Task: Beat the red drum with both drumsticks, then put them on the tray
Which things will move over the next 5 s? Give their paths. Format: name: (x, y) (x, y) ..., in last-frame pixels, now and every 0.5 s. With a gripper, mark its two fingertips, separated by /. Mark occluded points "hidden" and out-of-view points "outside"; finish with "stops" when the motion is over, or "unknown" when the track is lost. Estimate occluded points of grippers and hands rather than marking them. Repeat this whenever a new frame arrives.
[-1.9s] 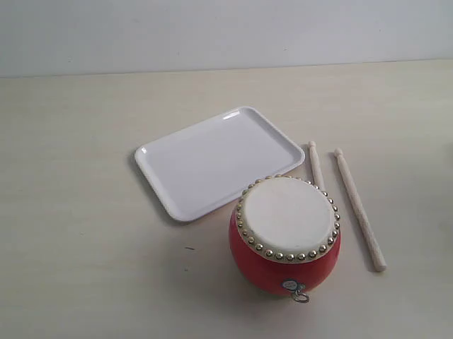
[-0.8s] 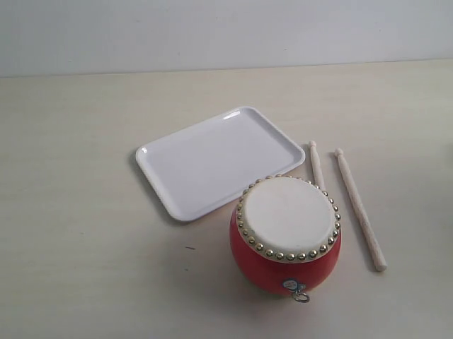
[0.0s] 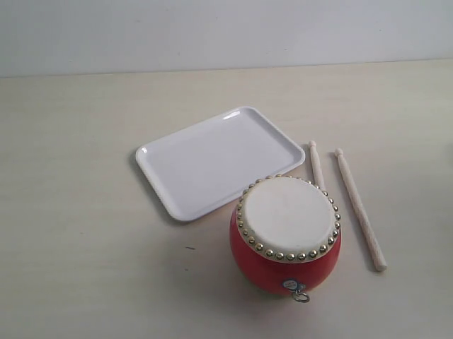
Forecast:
wooden drumstick: (322, 196) (322, 196) (322, 196) (322, 196) (322, 196) (322, 196) (322, 196) (322, 196) (325, 196) (339, 153) (362, 81)
robot's right gripper: outside outside outside (417, 120)/(418, 121) (334, 141)/(356, 142) (313, 166)/(335, 166) (309, 171)/(330, 171) (309, 184)/(330, 183) (314, 183)/(325, 183) (320, 147)/(331, 147) (347, 33)/(361, 36)

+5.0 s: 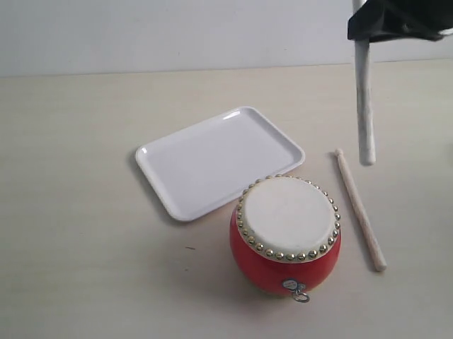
wooden drumstick: (363, 76) (243, 125) (147, 202) (47, 230) (20, 226) (23, 237) (25, 242) (20, 237) (18, 232) (18, 233) (20, 237)
robot's left gripper: outside (10, 251)/(10, 251) outside (27, 300)/(40, 303) (31, 287)/(50, 286) (50, 305)/(74, 305) (58, 300)/(65, 299) (56, 292)/(63, 291) (55, 286)/(62, 286) (55, 285)/(62, 285) (56, 291)/(63, 291)
robot's right gripper: (343, 39)/(357, 42) (230, 89)/(244, 91) (130, 185)/(147, 184) (32, 199)/(54, 199) (7, 180)/(30, 182) (13, 194)/(35, 195) (13, 200)/(35, 201) outside/(37, 85) (394, 123)/(430, 115) (393, 196)/(425, 189) (361, 219)/(388, 214)

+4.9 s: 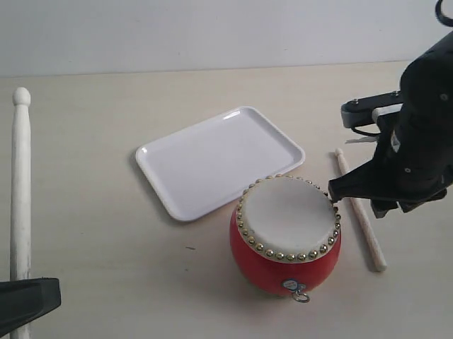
wooden drumstick: (21, 237) (20, 237) (20, 237) (19, 235) (16, 229) (13, 223) (10, 219) (9, 218) (9, 218) (12, 221) (14, 160)
wooden drumstick: (360, 210) (360, 210) (360, 210) (360, 210) (360, 210) (360, 210) (360, 210) (361, 210) (362, 210) (374, 210) (418, 162)
robot's left gripper: (56, 290)/(63, 291) (56, 291)/(63, 290) (56, 291)/(63, 290) (56, 290)/(63, 290) (54, 282)/(61, 282) (51, 272)/(58, 271) (50, 266)/(57, 265) (49, 265)/(56, 263) (49, 265)/(56, 263) (51, 271)/(58, 270) (20, 227)/(31, 231)
robot's right gripper: (373, 212)/(400, 206) (348, 209)/(373, 208) (361, 187)/(387, 183) (385, 206)/(411, 206) (359, 215)/(388, 216) (358, 219)/(387, 220) (357, 220)/(387, 221) (357, 219)/(387, 220) (357, 229)/(387, 231) (371, 231)/(383, 232) (417, 191)/(431, 190)

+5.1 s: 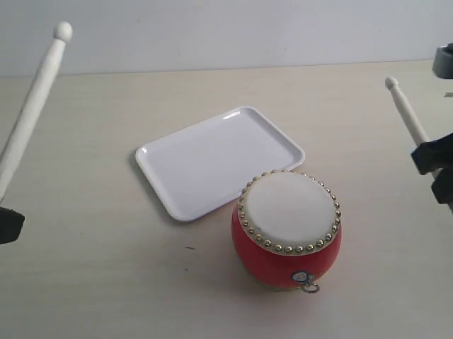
wooden drumstick: (14, 148) (109, 228) (129, 251) (160, 201) (168, 288) (144, 238) (158, 265) (142, 247) (162, 242) (185, 258) (180, 252)
wooden drumstick: (427, 152) (410, 238) (378, 260) (379, 291) (375, 210) (368, 243) (373, 215) (375, 252) (360, 226) (361, 196) (376, 221)
robot's left gripper: (12, 225)/(24, 230) (85, 275)/(95, 285) (100, 299)/(110, 310) (131, 249)/(141, 260) outside (97, 289)/(105, 304) (135, 333)/outside (121, 324)/outside (111, 297)/(117, 313) (157, 326)/(162, 338) (106, 239)/(112, 256)
robot's right gripper: (434, 195)/(449, 194) (420, 298)/(434, 294) (396, 312)/(410, 303) outside (372, 255)/(387, 249) outside (376, 249)/(390, 241) (383, 310)/(397, 301) (361, 303)/(375, 295) (357, 237)/(371, 230) outside

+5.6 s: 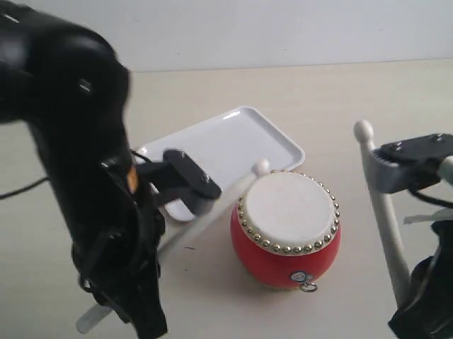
wooden drumstick: (174, 246) (180, 261) (101, 147) (135, 172) (168, 222) (168, 241) (111, 171) (138, 136) (188, 105) (188, 116) (194, 115)
wooden drumstick: (394, 251) (403, 244) (354, 290) (365, 291) (394, 262) (416, 254) (397, 249) (374, 239) (374, 234) stops
red drum: (285, 230) (294, 226) stops
robot's left gripper: (130, 298)/(136, 312) (138, 318)/(143, 331) (94, 242)/(101, 258) (114, 260)/(122, 275) (132, 301)/(137, 314) (148, 308)/(153, 320) (77, 233)/(82, 246) (99, 172)/(102, 183) (158, 140)/(163, 147) (162, 153)/(167, 159) (168, 153)/(172, 159)
robot's right gripper: (396, 334)/(410, 324) (400, 331)/(413, 321) outside outside (410, 324)/(422, 313) (418, 318)/(431, 307) (387, 316)/(399, 306) (364, 307)/(375, 295) stops

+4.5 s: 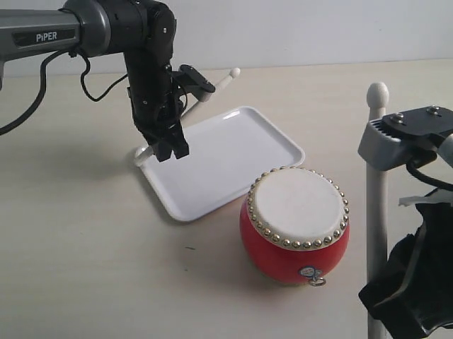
wooden drumstick: (188, 116) (194, 115) (200, 124) (207, 141) (212, 151) stops
wooden drumstick: (377, 236) (377, 236) (379, 236) (382, 236) (372, 225) (343, 195) (268, 113) (197, 101) (192, 94) (192, 102) (196, 113)
robot's left gripper: (162, 153)/(167, 159) (168, 153)/(172, 159) (172, 160)/(175, 166) (171, 159)/(176, 169) (167, 161)/(174, 171) (141, 78)/(151, 88) (49, 76)/(49, 76) outside outside outside outside
robot's right gripper: (364, 304)/(376, 294) (364, 304)/(376, 294) (370, 301)/(382, 290) (371, 300)/(383, 290) (371, 301)/(384, 291) (348, 282)/(361, 275) (231, 175)/(245, 176) (145, 114)/(157, 123) (160, 119)/(168, 128) (152, 118)/(160, 127) (163, 128)/(170, 137)

